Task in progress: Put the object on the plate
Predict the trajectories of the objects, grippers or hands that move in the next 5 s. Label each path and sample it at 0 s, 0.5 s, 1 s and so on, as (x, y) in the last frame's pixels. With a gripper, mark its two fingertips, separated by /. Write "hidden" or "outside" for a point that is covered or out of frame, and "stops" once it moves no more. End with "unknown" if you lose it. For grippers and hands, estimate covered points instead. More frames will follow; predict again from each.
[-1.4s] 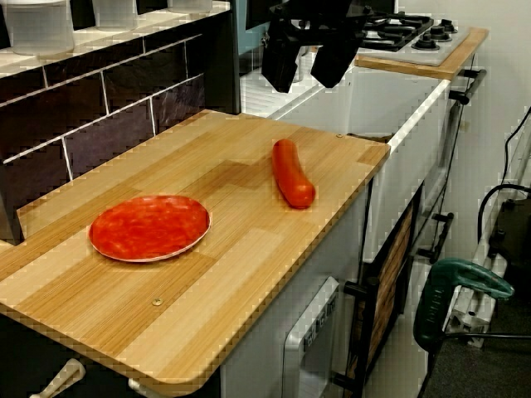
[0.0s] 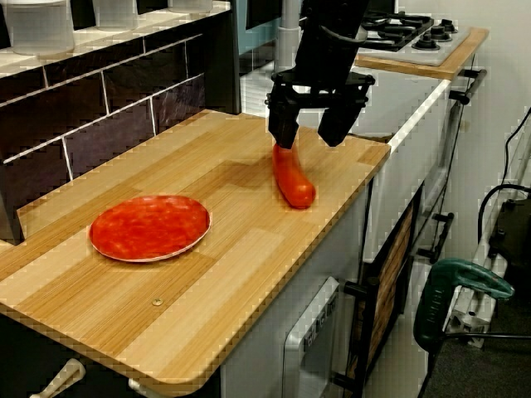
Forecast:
red toy sausage: (291, 174) (289, 174) (289, 168) (291, 154) (293, 141) (241, 158) (189, 175) (164, 192) (158, 205) (152, 216) (146, 226)
black robot gripper: (285, 147)/(332, 144) (270, 162)/(315, 159) (263, 167)/(306, 163) (269, 157)/(306, 151) (275, 146)/(307, 138) (223, 165)/(256, 156) (172, 184)/(205, 174) (146, 200)/(180, 188) (143, 211)/(178, 196) (144, 215)/(184, 200) (146, 219)/(190, 203)

